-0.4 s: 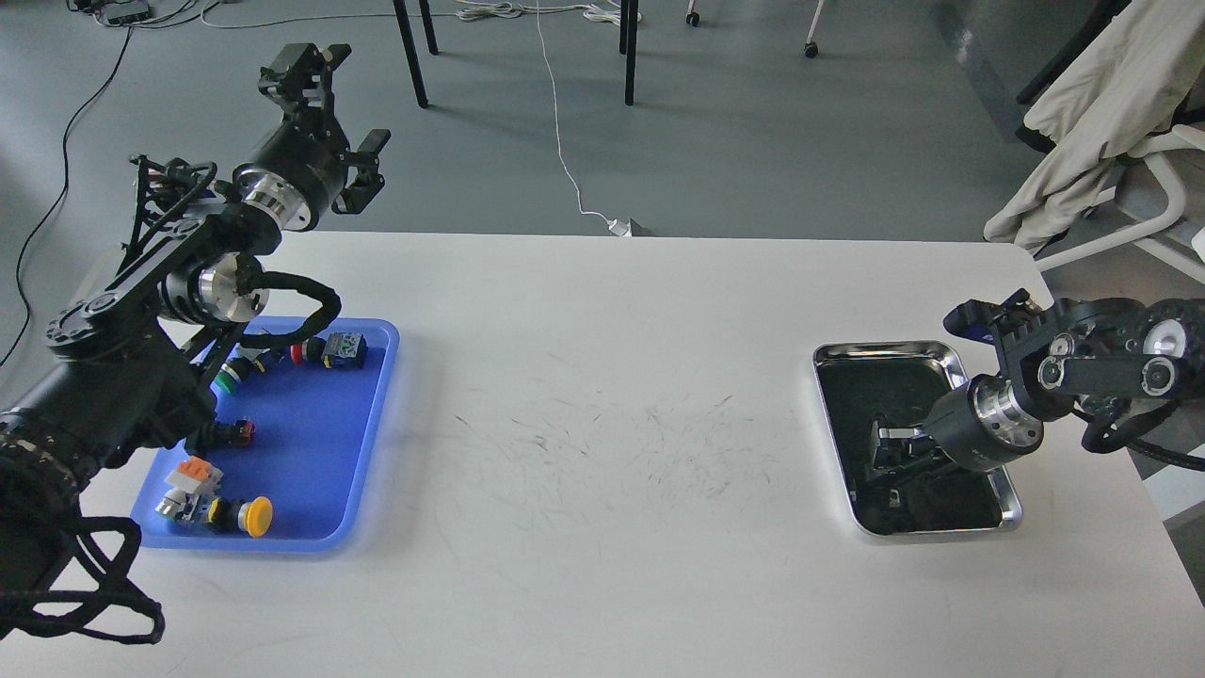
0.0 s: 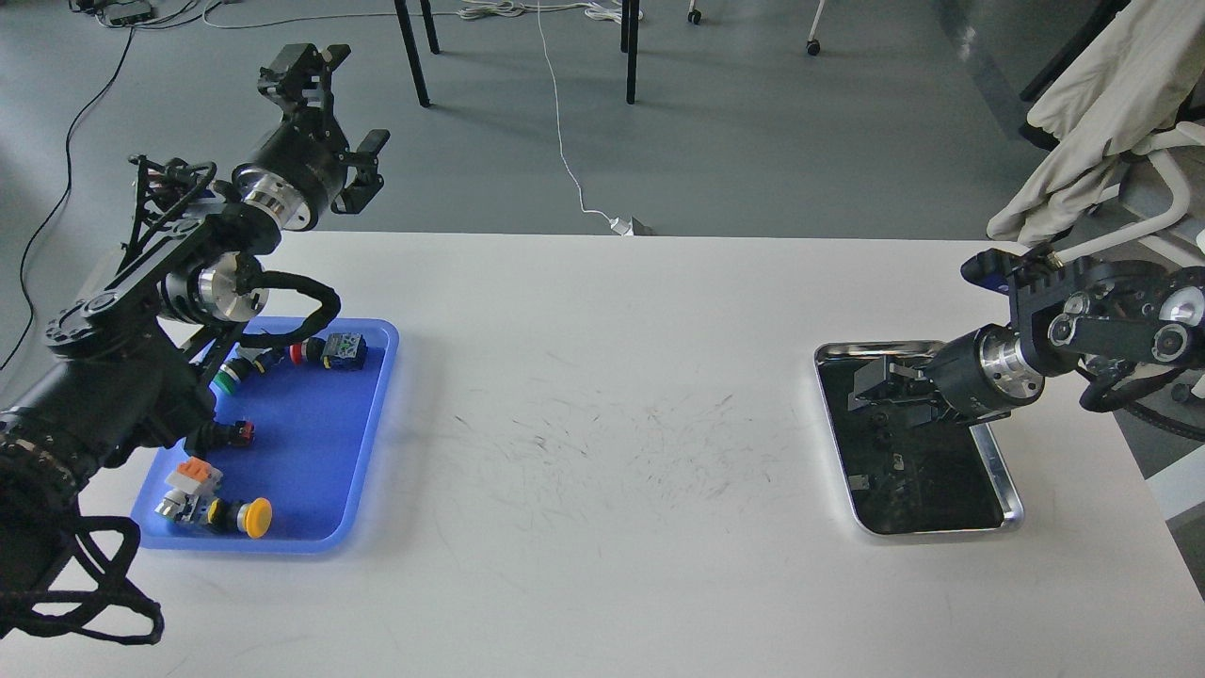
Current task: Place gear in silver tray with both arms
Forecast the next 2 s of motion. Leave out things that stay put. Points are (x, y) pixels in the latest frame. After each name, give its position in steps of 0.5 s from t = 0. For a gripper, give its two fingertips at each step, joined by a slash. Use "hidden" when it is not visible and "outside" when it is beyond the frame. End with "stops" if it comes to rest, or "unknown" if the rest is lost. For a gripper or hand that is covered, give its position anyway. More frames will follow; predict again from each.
robot's right gripper: (851, 400)/(918, 420) (841, 278)/(898, 313) (911, 72)/(918, 155) (1075, 52)/(993, 132) (979, 159)/(897, 214)

